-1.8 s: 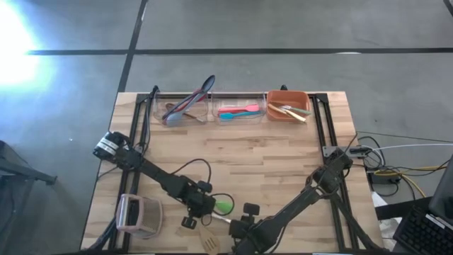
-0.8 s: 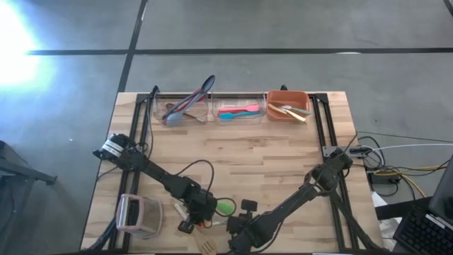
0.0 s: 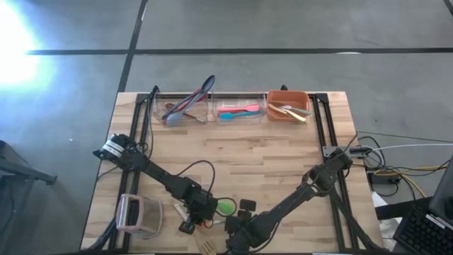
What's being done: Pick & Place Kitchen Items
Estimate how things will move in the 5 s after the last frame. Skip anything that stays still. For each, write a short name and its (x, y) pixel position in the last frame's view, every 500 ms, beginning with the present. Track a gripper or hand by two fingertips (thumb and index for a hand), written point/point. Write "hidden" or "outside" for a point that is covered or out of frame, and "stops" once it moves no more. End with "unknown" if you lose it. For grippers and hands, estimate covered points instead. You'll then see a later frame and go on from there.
robot's left gripper: (201, 221)/(199, 224) (205, 217)/(202, 226) (206, 214)/(205, 224) (203, 220)/(203, 230) (201, 218)/(202, 229) (198, 218)/(199, 228) (200, 219)/(201, 229) (201, 211)/(202, 221) (203, 207)/(202, 217) (202, 211)/(199, 220) (202, 210)/(200, 215)
robot's right gripper: (237, 225)/(238, 218) (236, 227)/(238, 216) (237, 224)/(239, 214) (238, 222)/(240, 212) (239, 221)/(241, 211) (241, 219)/(243, 209) (246, 216)/(249, 206) (254, 203)/(258, 193) stops

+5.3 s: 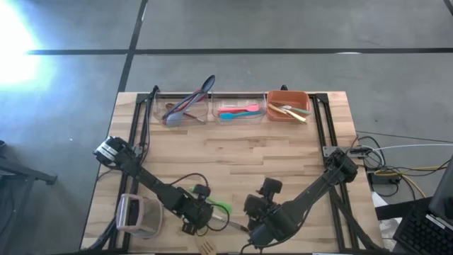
knife with orange and white handle: (226, 221) (225, 220) (224, 219) (223, 218) (223, 218) (223, 218) (223, 214) (223, 209) stops
robot's left gripper: (203, 209)/(202, 212) (202, 212)/(202, 212) (203, 206)/(201, 214) (205, 200)/(202, 209) (206, 193)/(204, 203) (205, 193)/(202, 203) (205, 195)/(202, 204) (204, 198)/(202, 203) (204, 198)/(202, 204) (205, 195)/(202, 205) (202, 200)/(201, 202)
robot's right gripper: (253, 201)/(257, 191) (244, 216)/(247, 205) stops

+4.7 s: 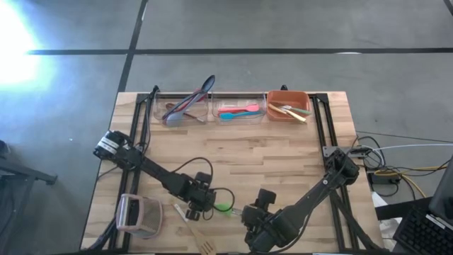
green silicone spatula: (212, 203) (212, 203) (211, 203) (210, 201) (213, 189) (222, 168) (231, 121) (236, 102) (239, 99) (238, 105) (237, 108)
human hand: outside outside outside outside outside outside outside outside (197, 250)/(195, 243) (199, 249)/(200, 240) (202, 247)/(207, 235)
robot's left gripper: (204, 196)/(201, 205) (200, 203)/(200, 204) (201, 203)/(200, 204) (204, 200)/(204, 201) (205, 196)/(205, 197) (216, 169)/(216, 170) (225, 121)/(225, 122) (226, 100)/(226, 101) (235, 98)/(235, 98) (232, 106)/(233, 106) (232, 108)/(233, 109)
robot's right gripper: (247, 216)/(251, 205) (247, 216)/(251, 205) (247, 216)/(251, 206) (247, 216)/(251, 206) (247, 215)/(250, 205) (259, 208)/(263, 199) (272, 199)/(276, 191) (274, 188)/(278, 181) stops

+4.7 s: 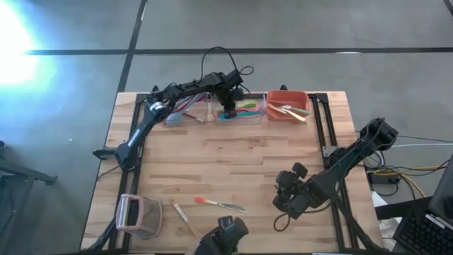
human hand: (200, 248)/(203, 237) (203, 246)/(210, 234) (206, 244)/(217, 231) outside outside outside outside outside outside outside outside
robot's left gripper: (232, 108)/(233, 109) (233, 106)/(233, 109) (231, 97)/(232, 106) (230, 96)/(231, 107) (220, 134)/(217, 146) (197, 172)/(193, 183) (195, 184)/(192, 195) (200, 191)/(198, 202) stops
robot's right gripper: (275, 185)/(278, 180) (275, 185)/(278, 180) (275, 186)/(278, 180) (274, 186)/(277, 181) (270, 190)/(273, 184) (262, 196)/(264, 190) (246, 212)/(248, 206) (241, 220)/(243, 215) (240, 214)/(241, 209) (237, 210)/(239, 203) (237, 209)/(239, 201)

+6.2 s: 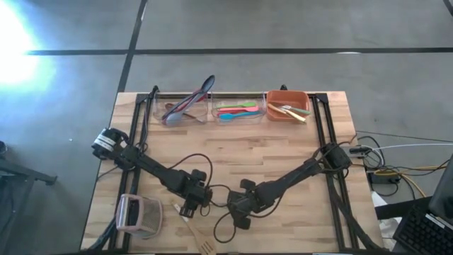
knife with orange and white handle: (221, 205) (221, 205) (220, 205) (220, 205) (220, 205) (220, 205) (219, 205) (218, 205) (215, 206) (211, 203) (205, 198)
robot's left gripper: (202, 193)/(198, 204) (200, 197)/(198, 202) (199, 198)/(198, 200) (198, 199)/(198, 200) (198, 199)/(198, 199) (199, 194)/(199, 194) (199, 194)/(199, 194) (193, 206)/(193, 206) (194, 207)/(193, 208) (193, 196)/(191, 206) (192, 188)/(190, 198)
robot's right gripper: (239, 208)/(239, 208) (238, 208)/(238, 208) (238, 209)/(238, 208) (234, 213)/(235, 207) (230, 219)/(232, 210) (230, 219)/(232, 210) (231, 210)/(232, 203) (233, 206)/(234, 202) stops

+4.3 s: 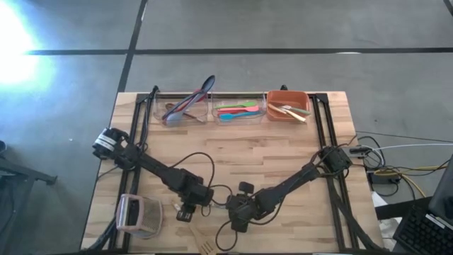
knife with orange and white handle: (214, 205) (206, 198) (204, 197) stops
robot's left gripper: (195, 203)/(193, 210) (192, 190)/(190, 201) (194, 185)/(192, 195) (188, 183)/(185, 193) (188, 185)/(186, 194) stops
robot's right gripper: (233, 207)/(234, 203) (233, 207)/(234, 203) (233, 207)/(234, 203) (234, 207)/(234, 203) (233, 207)/(234, 203) (232, 208)/(233, 204) (225, 206)/(226, 201) (222, 208)/(224, 198) stops

